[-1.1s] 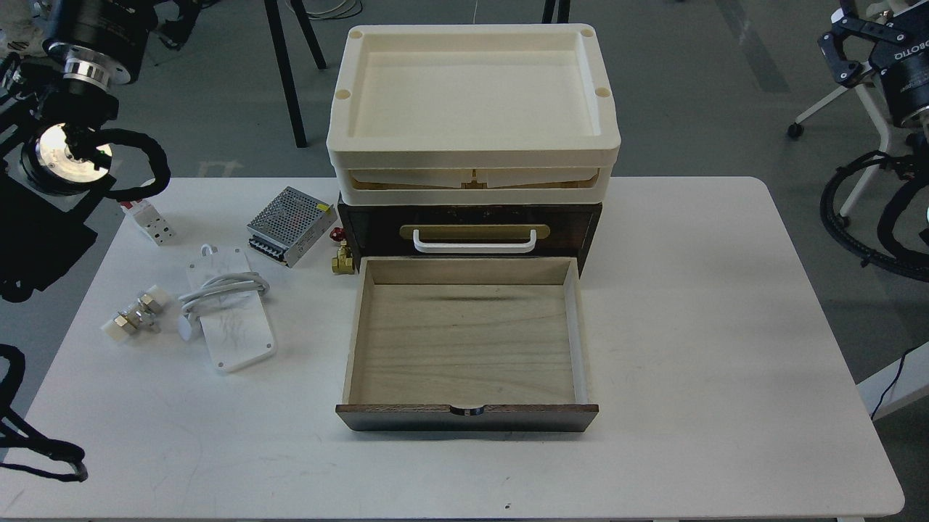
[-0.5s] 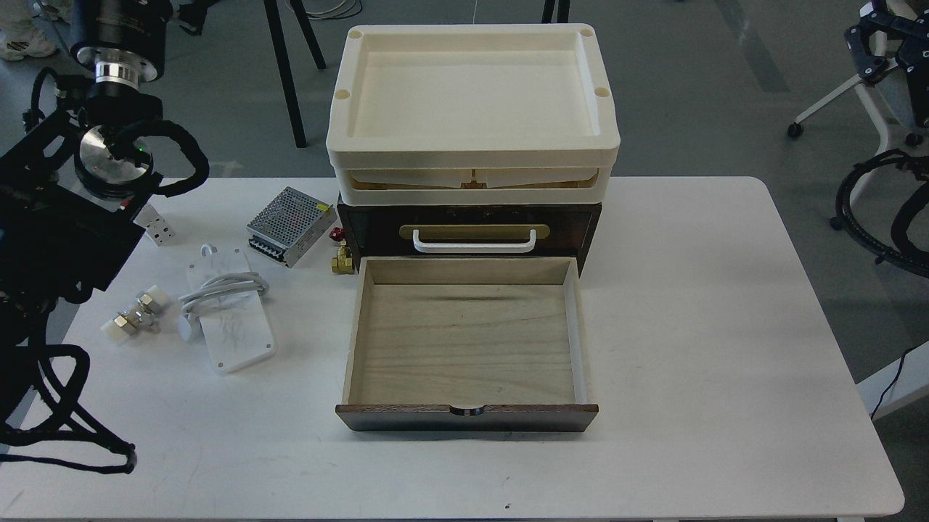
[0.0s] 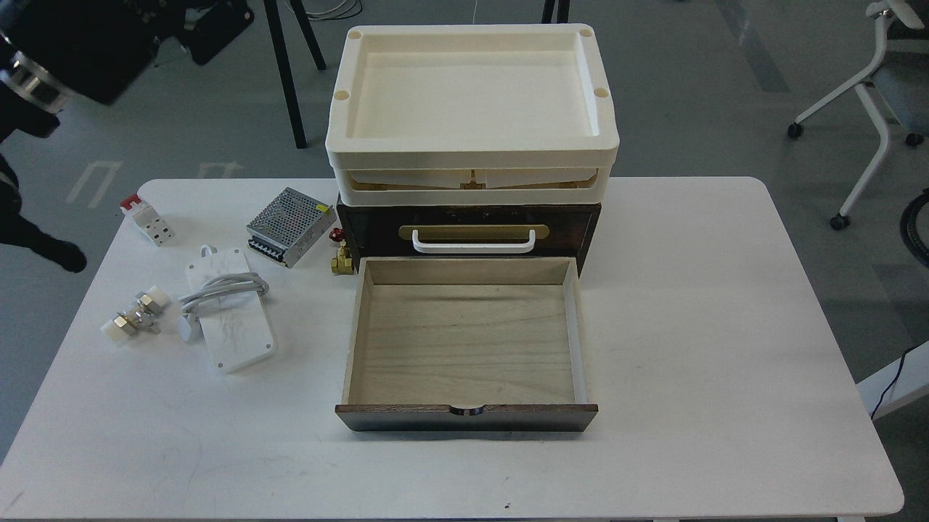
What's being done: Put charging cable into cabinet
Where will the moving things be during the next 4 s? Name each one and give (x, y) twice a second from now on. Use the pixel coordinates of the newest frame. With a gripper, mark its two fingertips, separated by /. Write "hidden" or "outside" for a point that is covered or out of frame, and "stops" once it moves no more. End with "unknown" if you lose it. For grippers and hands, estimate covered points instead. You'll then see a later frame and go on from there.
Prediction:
white power strip with coiled cable: (231, 309) (231, 309) (231, 309) (231, 308) (230, 297) (254, 295) (365, 336) (461, 323) (457, 340)
left gripper: outside (229, 172)/(201, 123) (201, 286)/(160, 246) (229, 305)/(200, 274) (220, 296)/(206, 285) (235, 292)/(225, 283) (335, 334)/(329, 323) (439, 323)/(434, 314) (435, 326)/(425, 315)

